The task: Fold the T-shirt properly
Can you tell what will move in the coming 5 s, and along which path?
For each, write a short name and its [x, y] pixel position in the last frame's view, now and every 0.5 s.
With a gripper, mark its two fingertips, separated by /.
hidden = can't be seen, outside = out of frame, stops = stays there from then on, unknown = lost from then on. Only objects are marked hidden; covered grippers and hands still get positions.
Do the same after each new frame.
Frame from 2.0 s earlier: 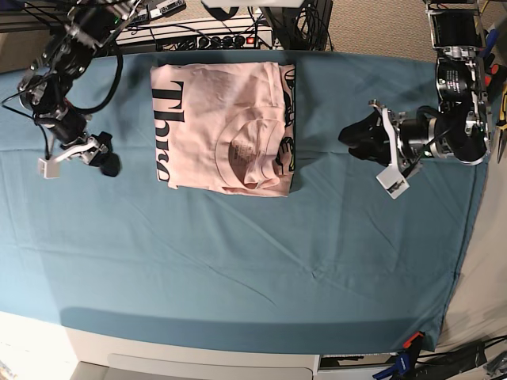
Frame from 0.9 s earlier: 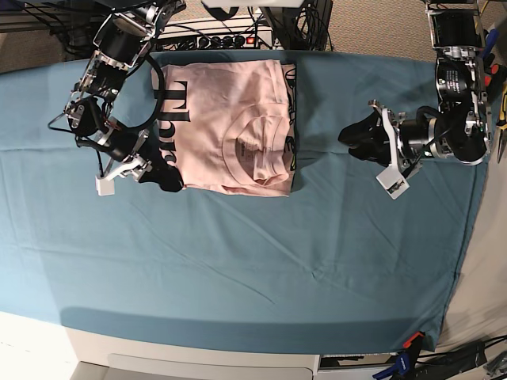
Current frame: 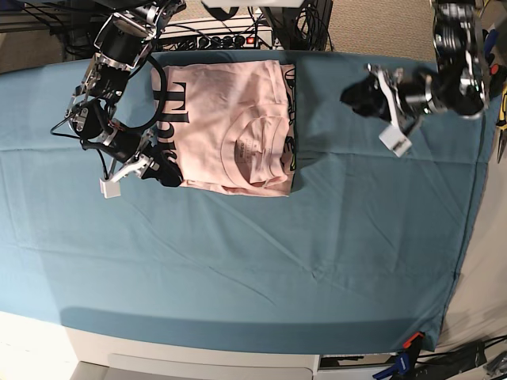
pink T-shirt with black lettering: [226, 127] [226, 127] [226, 127] [226, 127] [226, 128] [231, 132] [236, 136] [242, 139] [257, 156] [262, 157] [268, 155]
robot's left gripper: [356, 113]/[345, 104] [316, 92]/[299, 82] [290, 83]/[272, 73] [299, 84]/[282, 77] [277, 75]/[273, 73] [296, 95]/[294, 93] [315, 129]/[313, 128] [294, 170]/[291, 169] [320, 208]/[317, 206] stops
robot's right gripper: [185, 175]/[181, 172] [185, 175]/[181, 173] [185, 175]/[180, 173] [185, 175]/[181, 173] [185, 175]/[181, 173] [181, 170]/[178, 168] [191, 137]/[187, 137] [207, 124]/[203, 124] [244, 130]/[240, 131] [230, 128]/[226, 128] [243, 113]/[239, 113]

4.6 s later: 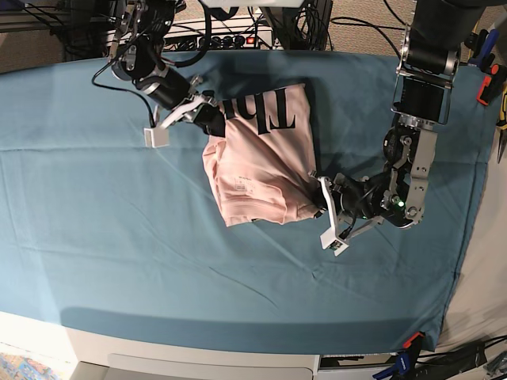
pink T-shirt with black lettering: [263, 158] [269, 154] [274, 151] [279, 148] stops
robot's left gripper: [321, 206]/[319, 204] [319, 207]/[316, 205] [321, 208]/[313, 203] [331, 218]/[317, 209] [342, 211]/[340, 209] [329, 166]/[329, 165] [301, 123]/[301, 122] [309, 117]/[308, 117] [314, 117]/[314, 117] stops
robot's right gripper: [231, 124]/[227, 123] [256, 109]/[252, 110] [269, 100]/[264, 102] [263, 113]/[244, 125] [231, 163]/[218, 168] [259, 156]/[259, 156] [249, 148]/[249, 148] [256, 174]/[256, 174] [245, 202]/[245, 202] [284, 148]/[284, 149] [276, 139]/[275, 139]

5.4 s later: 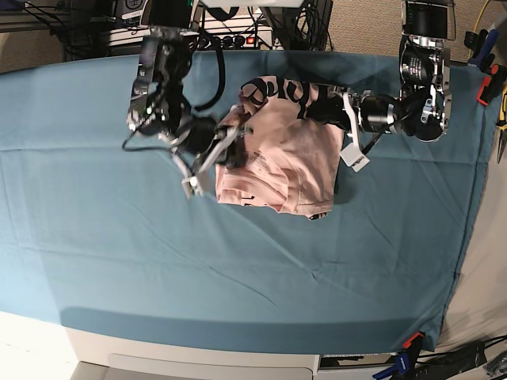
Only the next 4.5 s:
robot's left gripper: [315, 119]/[314, 118] [317, 124]/[317, 123] [353, 177]/[353, 177] [434, 200]/[434, 200] [473, 169]/[472, 169] [487, 81]/[486, 81] [461, 10]/[461, 10] outside [374, 13]/[374, 13] [334, 17]/[333, 17]
robot's right gripper: [244, 158]/[244, 158] [227, 196]/[226, 196] [213, 198]/[212, 198] [166, 210]/[165, 210] [112, 170]/[111, 170] [99, 67]/[99, 67] [114, 8]/[114, 8] [137, 8]/[136, 7] [154, 17]/[154, 16] [156, 2]/[156, 2]

